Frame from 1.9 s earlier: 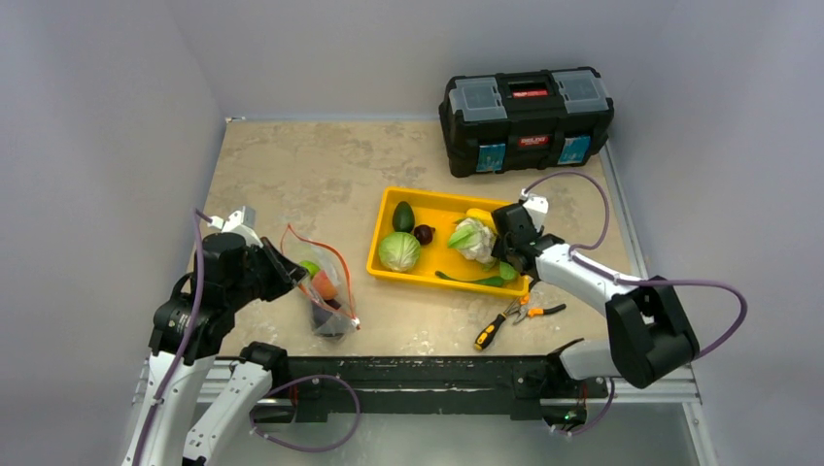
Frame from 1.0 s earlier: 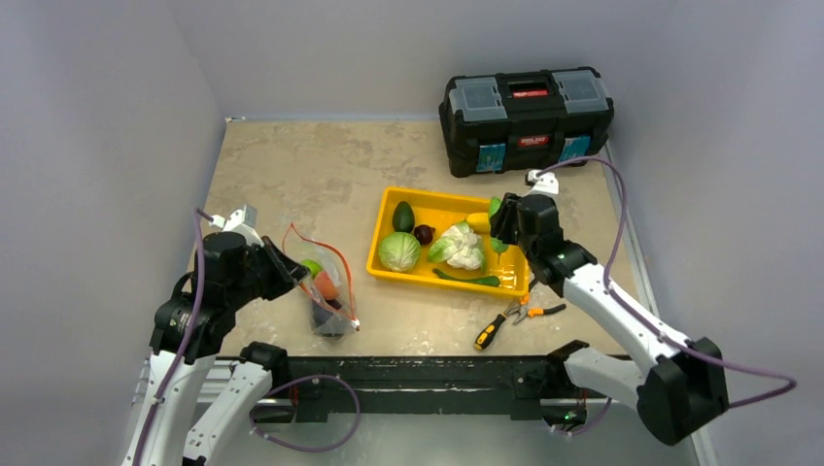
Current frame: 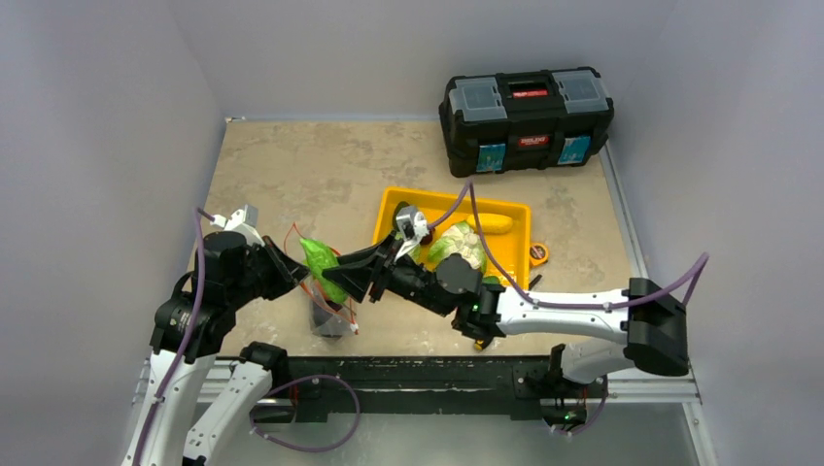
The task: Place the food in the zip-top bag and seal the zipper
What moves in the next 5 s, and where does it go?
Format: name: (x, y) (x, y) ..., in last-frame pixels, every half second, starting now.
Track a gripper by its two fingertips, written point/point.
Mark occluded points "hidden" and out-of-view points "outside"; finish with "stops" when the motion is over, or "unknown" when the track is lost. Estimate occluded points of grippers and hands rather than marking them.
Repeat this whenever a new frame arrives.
light green bumpy gourd: (323, 269) (326, 265) (327, 287) (327, 308) stops
yellow squash: (488, 223) (488, 223) (488, 223) (488, 223) (488, 223) hidden hidden hidden hidden (496, 194) (387, 224)
robot's right gripper: (326, 268)/(334, 258) (322, 266)/(334, 258) (331, 286)/(343, 278) (327, 292)/(351, 278) (337, 282)/(355, 270) (432, 215)/(463, 221) (487, 206)/(505, 232) (481, 217)/(494, 241) (485, 219)/(491, 232) (496, 205)/(503, 219) (368, 240)/(379, 230)

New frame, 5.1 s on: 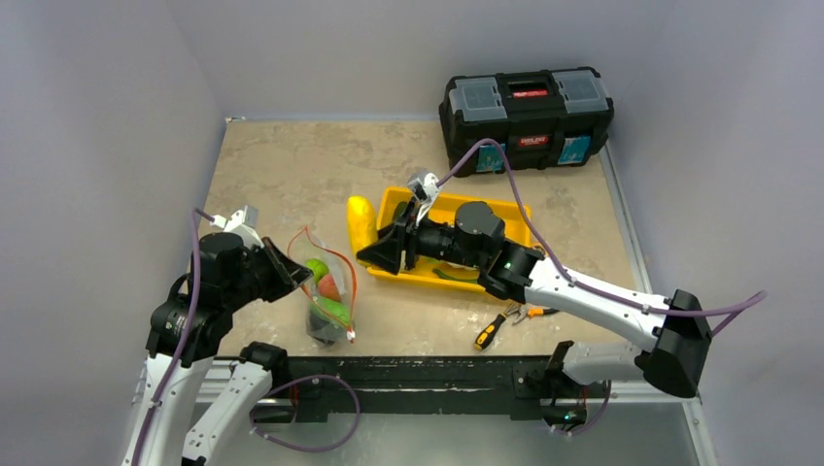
yellow squash: (363, 230) (327, 258) (321, 252) (323, 256) (331, 261) (325, 277) (325, 281) (326, 284) (327, 285) (314, 278) (308, 277)
small round green fruit: (315, 270) (315, 270) (303, 293) (299, 293) (317, 279) hidden hidden hidden hidden (317, 261) (317, 268)
blackish vegetable: (322, 326) (322, 326) (338, 329) (326, 333) (326, 335) (326, 335) (325, 337) (325, 338) (324, 339) (326, 330) (330, 329)
robot's right gripper: (360, 250)/(369, 237) (329, 280)/(337, 268) (324, 275)/(337, 261) (328, 279)/(342, 265) (337, 286)/(349, 270) (335, 301)/(346, 284) (328, 300)/(343, 281) (323, 302)/(348, 273) (345, 299)/(367, 279) (344, 278)/(346, 276) (323, 282)/(324, 280)

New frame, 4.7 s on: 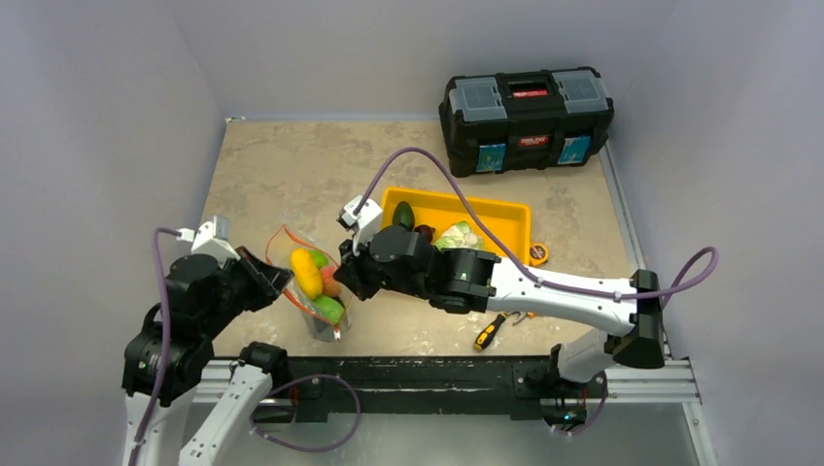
clear zip-top bag with red zipper: (313, 283) (318, 289) (323, 296) stops
yellow squash: (306, 273) (309, 280) (311, 286) (313, 289) stops
green cabbage: hidden hidden hidden (399, 251) (399, 249) (398, 246) (399, 245) (397, 237) (365, 253) (331, 283) (330, 280)
orange-red peach: (328, 281) (331, 289) (333, 297) (331, 296) (331, 296) (331, 296) (333, 296) (333, 296) (333, 296) hidden hidden
small round green fruit: (317, 261) (317, 272) (318, 282) hidden hidden hidden hidden hidden hidden hidden (302, 304)
blackish vegetable: (327, 324) (332, 332) (337, 339) stops
robot's right gripper: (335, 274)/(337, 273) (321, 273)/(322, 272) (326, 274)/(341, 260) (398, 212)/(436, 204) (386, 249)/(421, 240) (374, 249)/(407, 238) (379, 247)/(401, 241) (398, 236)/(406, 233) (374, 240)/(381, 231) (337, 290)/(341, 278) (327, 282)/(338, 268)

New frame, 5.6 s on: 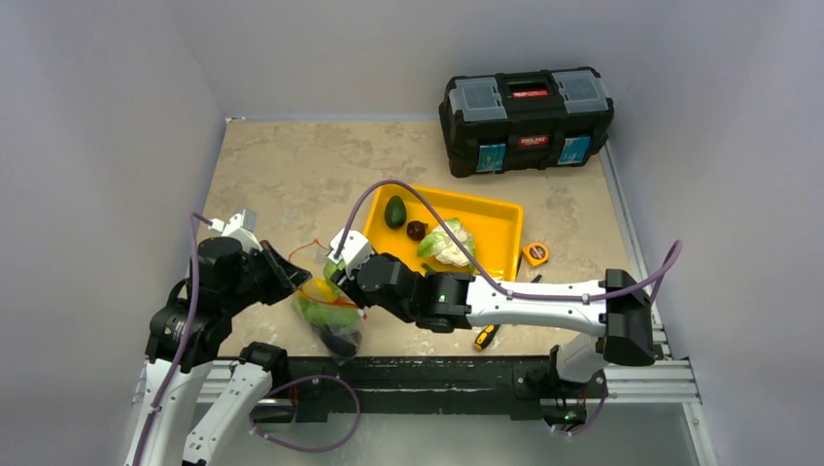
clear zip-top bag with red zipper: (328, 303) (328, 305) (329, 307) (330, 308) (330, 309) (326, 297) (322, 284) (321, 286) (325, 286) stops
yellow squash: (322, 291) (320, 291) (318, 292) (315, 295) (315, 295) (318, 283) (320, 268) (304, 282) (309, 279) stops
green cabbage: (344, 277) (342, 284) (341, 290) (343, 293) (344, 292) (339, 296) (334, 301) (333, 306) (339, 306) stops
small round green fruit: (306, 304) (307, 306) (306, 308) (302, 309) (299, 310) (310, 287) (325, 256) (304, 267) (313, 265) (322, 264) (322, 264)
robot's right gripper: (345, 279)/(357, 265) (325, 294)/(351, 259) (342, 274)/(373, 245) (365, 276)/(383, 261) (374, 286)/(377, 284) (342, 261)/(343, 259) (342, 273)/(343, 271) (337, 272)/(339, 270) (335, 262)/(352, 246) (391, 194)/(426, 182) (396, 233)/(422, 217)

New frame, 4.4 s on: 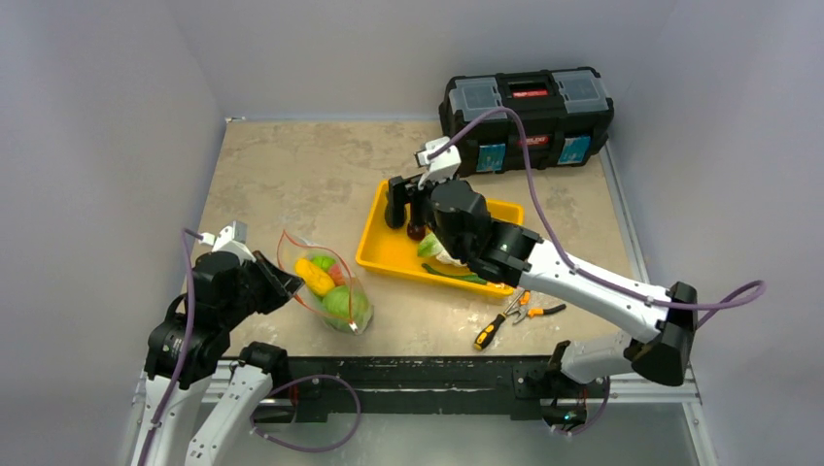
dark purple plum: (416, 230) hidden hidden hidden hidden hidden (345, 258) (314, 276) (319, 269) (324, 263) (324, 263)
robot's right gripper: (387, 194)/(423, 181) (395, 232)/(422, 216) (404, 235)/(429, 219) (408, 227)/(420, 220) (408, 213)/(414, 210) (394, 202)/(400, 200) (344, 248)/(348, 242) (311, 268)/(315, 262) (304, 262)/(317, 248) (326, 251)/(340, 235) (385, 200)/(403, 196)

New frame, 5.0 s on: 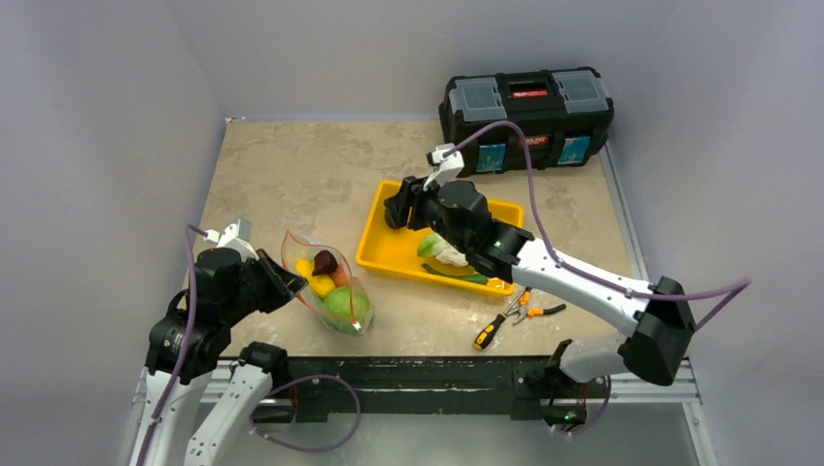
dark green avocado: (394, 214) (394, 214) hidden hidden hidden hidden (380, 202) (329, 253) (320, 261) (328, 271) (336, 274)
robot's right gripper: (386, 201)/(403, 197) (384, 227)/(409, 223) (380, 215)/(405, 211) (385, 222)/(408, 217) (387, 215)/(405, 211) (400, 213)/(419, 210) (385, 213)/(402, 204) (350, 256)/(352, 237) (323, 269)/(333, 252) (316, 280)/(332, 257) (324, 280)/(344, 251)

